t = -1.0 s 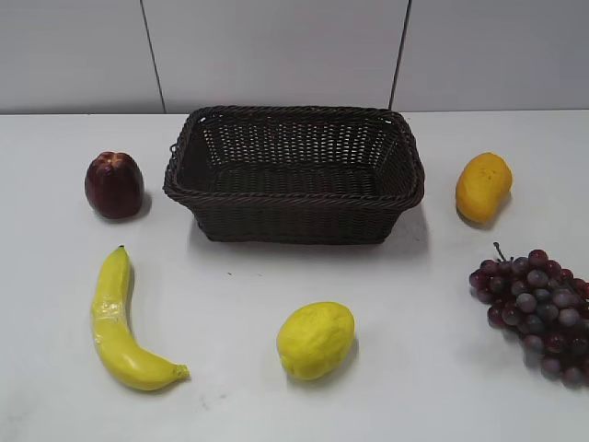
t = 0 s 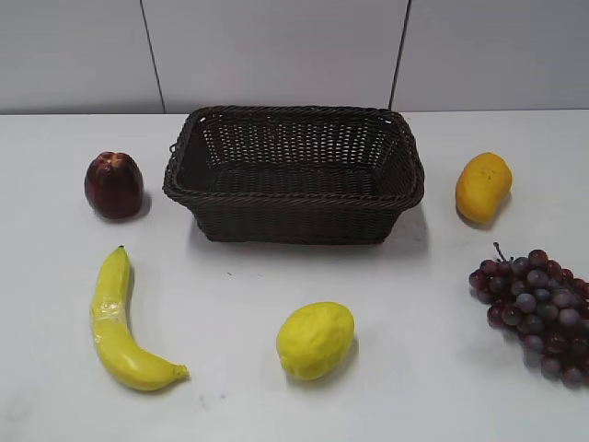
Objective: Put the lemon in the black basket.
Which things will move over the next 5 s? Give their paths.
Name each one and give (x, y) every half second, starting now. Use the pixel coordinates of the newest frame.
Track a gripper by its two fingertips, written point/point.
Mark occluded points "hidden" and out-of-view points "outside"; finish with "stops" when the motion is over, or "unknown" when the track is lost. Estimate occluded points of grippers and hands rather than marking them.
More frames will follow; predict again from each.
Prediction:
yellow lemon: (316, 340) (316, 340) (316, 340) (316, 340) (316, 340) (316, 340) (315, 341) (312, 343) (327, 293) (348, 182) (330, 85)
robot's left gripper: outside outside outside outside (171, 193)/(209, 227) (305, 246)/(339, 291) (317, 297)/(351, 340) (313, 328)/(346, 373) (314, 326)/(345, 368) (363, 148)/(396, 186) (333, 57)/(362, 93)

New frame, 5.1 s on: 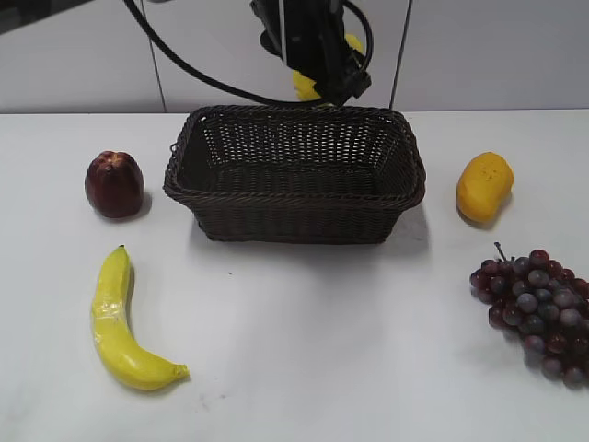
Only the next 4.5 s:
yellow lemon: (328, 70) (306, 150) (306, 158) (307, 163) stops
robot's left gripper: (324, 62)/(354, 96) (301, 149)/(330, 171) (293, 168)/(330, 194) (281, 84)/(325, 107) (148, 56)/(195, 68) outside/(35, 124) outside outside stops

